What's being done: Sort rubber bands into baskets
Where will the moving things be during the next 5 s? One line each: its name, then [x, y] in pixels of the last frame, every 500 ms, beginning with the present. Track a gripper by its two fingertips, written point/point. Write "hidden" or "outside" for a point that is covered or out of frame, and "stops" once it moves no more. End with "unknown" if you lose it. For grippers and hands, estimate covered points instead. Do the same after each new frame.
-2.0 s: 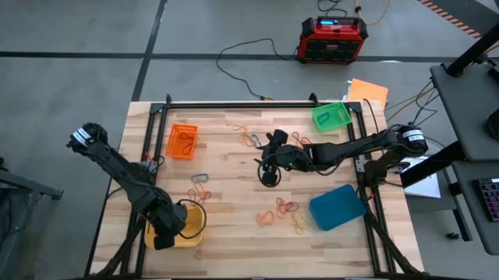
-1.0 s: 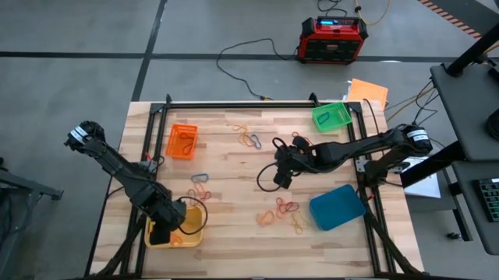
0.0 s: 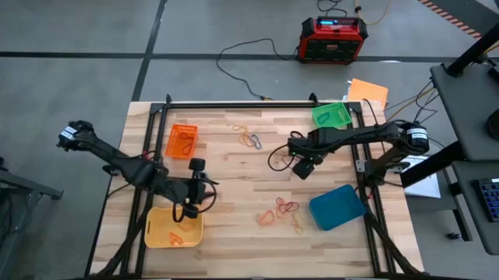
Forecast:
robot's left gripper: [218, 184]/[217, 192] [223, 180]/[221, 188] [217, 161]/[217, 169] [218, 153]/[217, 160] [221, 148]/[220, 156] [221, 147]/[221, 155] [225, 148]/[224, 156] stops
robot's right gripper: [307, 167]/[313, 160] [302, 166]/[307, 160] [301, 141]/[307, 135] [300, 145]/[306, 140] [305, 164]/[310, 158] [301, 170]/[307, 165] [304, 163]/[304, 163] [304, 137]/[304, 137] [318, 114]/[318, 114] [323, 116]/[324, 116] [324, 116]/[325, 116]

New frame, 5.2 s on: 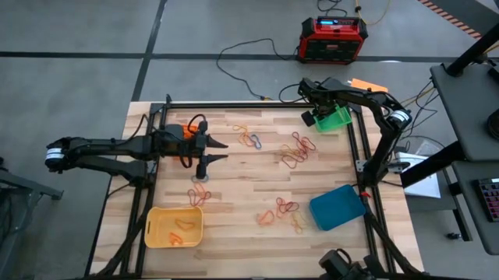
robot's left gripper: [228, 148]/[228, 155] [226, 151]/[226, 158] [233, 152]/[233, 159] [246, 147]/[246, 153] [245, 138]/[247, 143] [244, 137]/[246, 143] [242, 138]/[244, 144] [243, 137]/[245, 145] [243, 138]/[244, 145] [243, 143]/[243, 143] [249, 140]/[249, 140]
robot's right gripper: [323, 117]/[326, 115] [312, 115]/[317, 111] [283, 138]/[286, 133] [282, 147]/[285, 142] [282, 147]/[285, 142] [282, 147]/[285, 142] [282, 148]/[285, 142] [282, 145]/[286, 139] [284, 143]/[288, 138] [284, 143]/[288, 138] [281, 146]/[285, 140]

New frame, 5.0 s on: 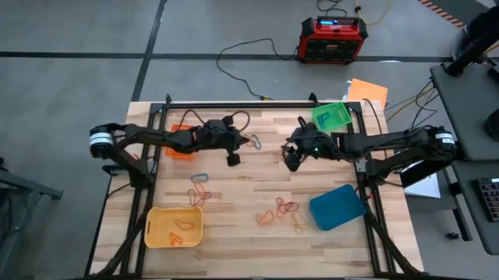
yellow rubber band: [247, 141] [250, 157] [252, 167] [254, 168] [253, 169] hidden hidden hidden [339, 211] [337, 212] [335, 214]
robot's left gripper: [249, 140]/[249, 140] [251, 156]/[251, 156] [253, 164]/[253, 164] [255, 166]/[255, 166] [255, 164]/[255, 164] [254, 159]/[252, 169] [245, 160]/[244, 170] [245, 161]/[243, 172] [245, 161]/[243, 172] [245, 161]/[243, 172] [227, 175]/[226, 185]
robot's right gripper: [281, 146]/[285, 140] [268, 161]/[270, 155] [254, 172]/[257, 161] [245, 173]/[246, 165] [247, 172]/[247, 171] [255, 175]/[255, 175] [292, 193]/[292, 193] [332, 199]/[332, 199] [346, 200]/[346, 200] [329, 205]/[334, 198] [271, 183]/[272, 174]

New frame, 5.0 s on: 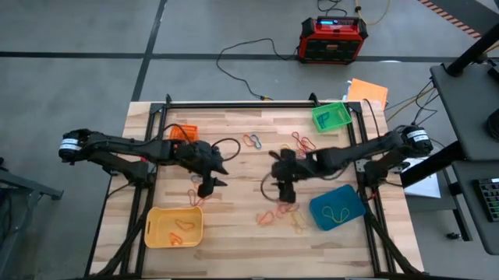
blue rubber band: [200, 178] hidden hidden hidden hidden hidden hidden hidden [250, 156] [251, 153] [252, 152]
robot's left gripper: [227, 175]/[226, 185] [213, 176]/[214, 185] [208, 179]/[209, 187] [203, 175]/[205, 182] [204, 182]/[204, 183] [225, 171]/[225, 171] [242, 165]/[242, 165] [247, 161]/[247, 161] [251, 157]/[251, 157] [254, 154]/[254, 154] [254, 152]/[254, 154]
robot's right gripper: [271, 183]/[272, 174] [272, 167]/[273, 159] [266, 163]/[266, 155] [264, 156]/[265, 148] [265, 156]/[266, 148] [262, 159]/[263, 150] [257, 167]/[257, 159] [253, 163]/[254, 155] [251, 162]/[252, 150] [248, 158]/[249, 148] [249, 153]/[249, 153]

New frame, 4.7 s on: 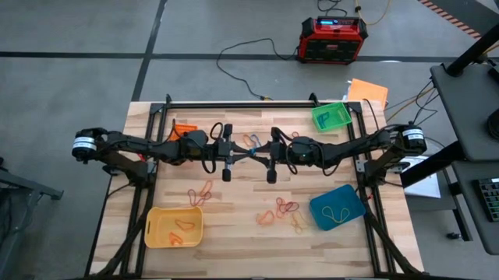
blue rubber band: [252, 152] [252, 152] hidden hidden hidden hidden hidden [325, 119] stops
robot's left gripper: [254, 153]/[254, 153] [253, 149]/[253, 155] [247, 137]/[250, 148] [245, 138]/[248, 149] [244, 140]/[247, 150] [231, 147]/[233, 158] [212, 167]/[214, 177] [211, 172]/[216, 180] [209, 175]/[214, 183] [205, 179]/[210, 187] [208, 183]/[210, 186]
robot's right gripper: [249, 155]/[249, 151] [250, 152]/[250, 152] [289, 117]/[289, 117] [323, 111]/[323, 111] [324, 117]/[325, 116] [309, 118]/[314, 115] [281, 130]/[285, 126] [279, 146]/[282, 141] stops

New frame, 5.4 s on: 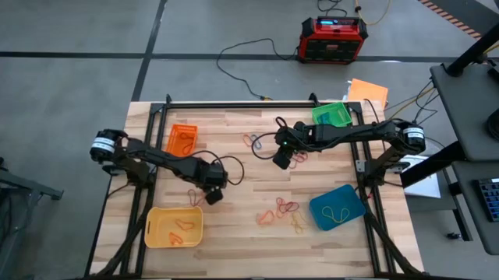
robot's left gripper: [211, 184]/[211, 184] [209, 198]/[209, 198] [184, 224]/[184, 224] [172, 222]/[172, 225] [206, 185]/[205, 190] [218, 158]/[218, 160] [223, 142]/[222, 145] [221, 131]/[222, 133] stops
robot's right gripper: [279, 148]/[282, 143] [280, 149]/[283, 144] [278, 148]/[281, 143] [278, 148]/[281, 143] [271, 144]/[274, 140] [268, 153]/[271, 148] [259, 148]/[264, 141] [255, 142]/[261, 136] [256, 149]/[262, 143] [258, 147]/[259, 146] [276, 139]/[276, 139]

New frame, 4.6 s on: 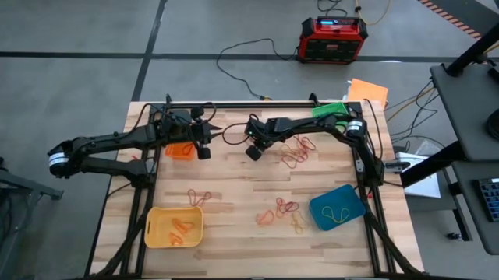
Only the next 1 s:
robot's right gripper: [259, 146]/[259, 146] [284, 133]/[284, 133] [325, 116]/[325, 116]

